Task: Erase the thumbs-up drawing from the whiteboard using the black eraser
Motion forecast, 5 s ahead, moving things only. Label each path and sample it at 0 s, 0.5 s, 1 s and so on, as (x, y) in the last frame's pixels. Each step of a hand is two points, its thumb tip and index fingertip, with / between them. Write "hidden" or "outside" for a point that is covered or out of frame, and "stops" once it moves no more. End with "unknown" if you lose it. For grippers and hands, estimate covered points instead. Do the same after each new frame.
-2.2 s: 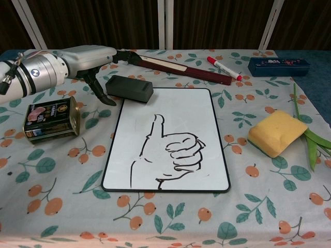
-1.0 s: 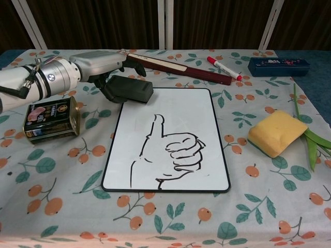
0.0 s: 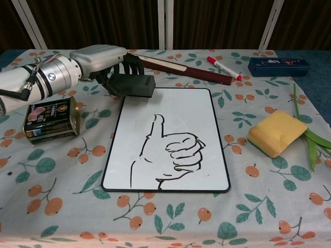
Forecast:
black eraser: (131, 85) (154, 88) (148, 126) (138, 165) (144, 172) (151, 162) (154, 144) (154, 122) (151, 107) (159, 112) (175, 139)
silver robot hand: (130, 91)/(142, 76) (150, 95)/(167, 75) (141, 136)/(163, 114) (129, 177)/(156, 154) (136, 183)/(162, 162) (144, 173)/(168, 152) (150, 155)/(170, 135) (151, 132)/(167, 113) (150, 115)/(163, 97) (157, 121)/(171, 103) (171, 150)/(189, 129)

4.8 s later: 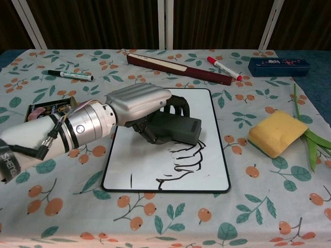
black eraser: (173, 128) (177, 157) (178, 157) (184, 146) (187, 130) (176, 113) (158, 134) (132, 155) (121, 165) (141, 171) (165, 170)
silver robot hand: (171, 138)/(187, 118) (172, 168)/(193, 146) (174, 169)/(195, 147) (180, 157)/(200, 136) (184, 141)/(200, 120) (174, 123)/(187, 103) (156, 146)/(173, 124) (129, 168)/(149, 144) (117, 179)/(138, 154) (137, 184)/(159, 158) (162, 182)/(182, 157)

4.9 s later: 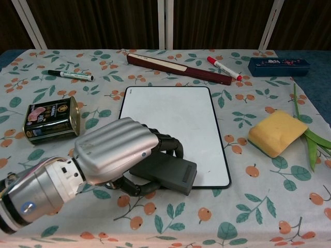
black eraser: (162, 172) (178, 161) (165, 137) (166, 162) (155, 172) (131, 165) (112, 157) (110, 164) (110, 162) (119, 168) (149, 172)
silver robot hand: (159, 184)/(179, 160) (174, 173)/(193, 149) (163, 148)/(179, 126) (163, 174)/(183, 150) (150, 184)/(171, 159) (126, 176)/(148, 154) (108, 170)/(129, 146) (105, 177)/(127, 153) (104, 175)/(126, 151) (114, 181)/(136, 156) (144, 184)/(165, 159)

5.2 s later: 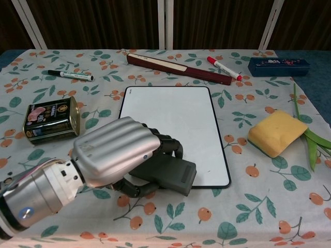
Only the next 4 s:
black eraser: (162, 173) (182, 170) (187, 160) (179, 141) (168, 118) (139, 92) (93, 88) (89, 90) (89, 91)
silver robot hand: (158, 185)/(179, 160) (177, 182)/(197, 157) (182, 171)/(201, 148) (177, 151)/(192, 129) (169, 128)/(179, 106) (140, 101)/(147, 81) (94, 97)/(100, 78) (90, 103)/(97, 74) (80, 91)/(86, 49)

